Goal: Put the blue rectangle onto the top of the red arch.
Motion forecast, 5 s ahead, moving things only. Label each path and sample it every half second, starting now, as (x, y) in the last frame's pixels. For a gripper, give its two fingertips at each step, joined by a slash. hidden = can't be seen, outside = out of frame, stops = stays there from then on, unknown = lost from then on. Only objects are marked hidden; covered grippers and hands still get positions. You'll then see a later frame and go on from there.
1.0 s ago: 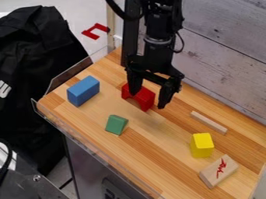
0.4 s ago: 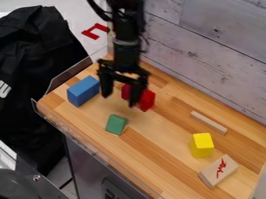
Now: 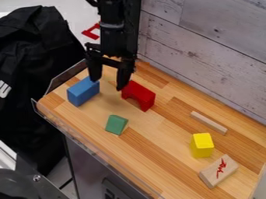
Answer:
blue rectangular block: (83, 91) (83, 91) (83, 91) (84, 89) (86, 87) (95, 83) (138, 71) (153, 72) (142, 77) (137, 80) (141, 85)
black robot gripper: (94, 81)/(119, 89) (84, 79)/(107, 90) (74, 78)/(94, 91) (71, 80)/(90, 93) (74, 84)/(92, 94) (84, 86)/(103, 92) (128, 80)/(150, 78) (147, 83)/(167, 77) (140, 87)/(157, 79) (137, 90)/(152, 81) (141, 96)/(155, 85)

